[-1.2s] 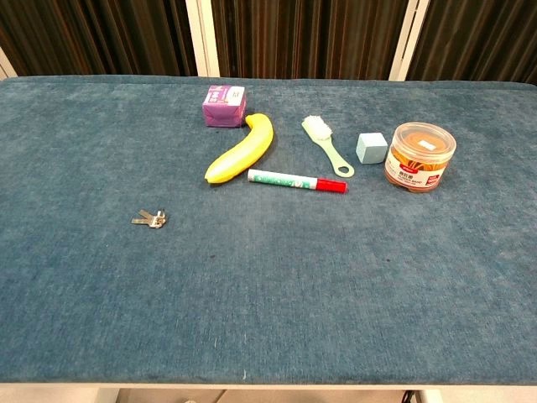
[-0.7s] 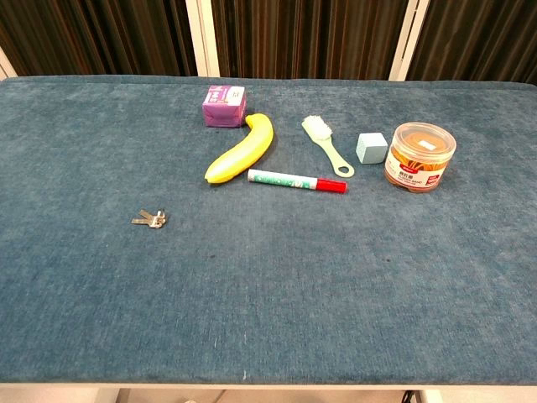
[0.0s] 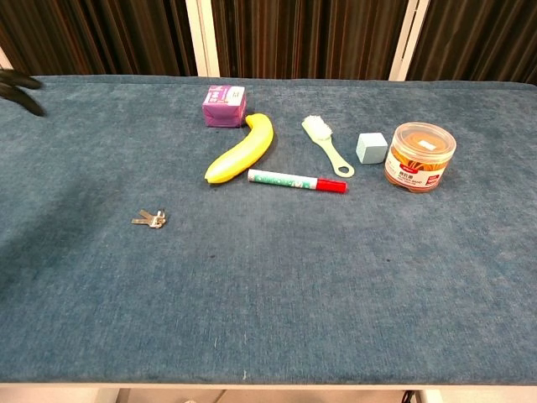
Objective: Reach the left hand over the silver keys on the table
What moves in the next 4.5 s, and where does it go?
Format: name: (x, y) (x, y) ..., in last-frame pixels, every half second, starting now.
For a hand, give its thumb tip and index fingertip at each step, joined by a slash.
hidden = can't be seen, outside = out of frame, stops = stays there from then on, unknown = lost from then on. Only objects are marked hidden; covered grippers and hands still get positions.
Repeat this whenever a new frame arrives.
silver keys: (151, 219) (151, 219) (151, 219) (151, 219) (151, 219) (151, 219) (152, 219) (154, 216) (155, 204) (131, 125)
white and black five-fingered robot hand: (0, 172)/(43, 114) (103, 227)/(152, 178) (144, 230)/(176, 199) (154, 224)/(175, 202) (149, 226)/(167, 205) (148, 228)/(163, 209) (153, 226)/(163, 211) (161, 221)/(161, 214) (161, 209)/(156, 204) (132, 132)/(128, 124)

